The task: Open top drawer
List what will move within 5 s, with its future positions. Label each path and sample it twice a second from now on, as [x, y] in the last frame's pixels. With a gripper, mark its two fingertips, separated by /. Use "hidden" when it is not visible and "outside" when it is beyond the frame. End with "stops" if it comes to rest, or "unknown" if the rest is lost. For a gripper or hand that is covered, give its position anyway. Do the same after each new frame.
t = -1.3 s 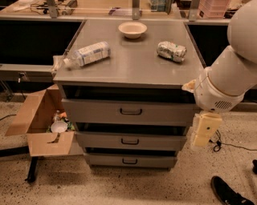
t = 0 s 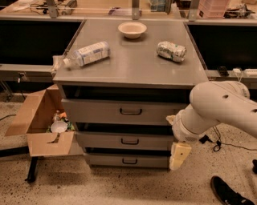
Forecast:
gray drawer with black handle: [132, 106] [132, 106] [132, 106] [132, 106] [132, 106] [132, 107] [131, 111] [131, 116] stops
robot gripper with yellow fingers: [167, 118]/[173, 169] [166, 114]/[172, 164] [165, 106]/[172, 153] [164, 100]/[170, 144] [163, 100]/[168, 139] [162, 101]/[165, 133] [161, 109]/[162, 123] [161, 119]/[163, 133] [161, 121]/[163, 135] [161, 116]/[164, 137] [160, 102]/[168, 147]

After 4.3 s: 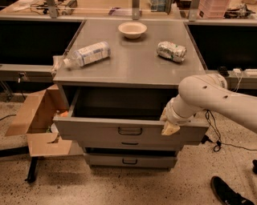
gray drawer with black handle: [131, 117] [131, 115] [131, 115] [131, 116] [131, 118] [131, 123] [131, 126] stops
robot gripper with yellow fingers: [161, 121]/[163, 134] [160, 107]/[167, 144] [160, 105]/[169, 150] [159, 111]/[168, 151] [159, 122]/[163, 148] [161, 132]/[163, 148] [161, 138]/[163, 154] [160, 138]/[163, 154] [159, 135]/[163, 156] [157, 126]/[166, 164] [157, 120]/[171, 170]

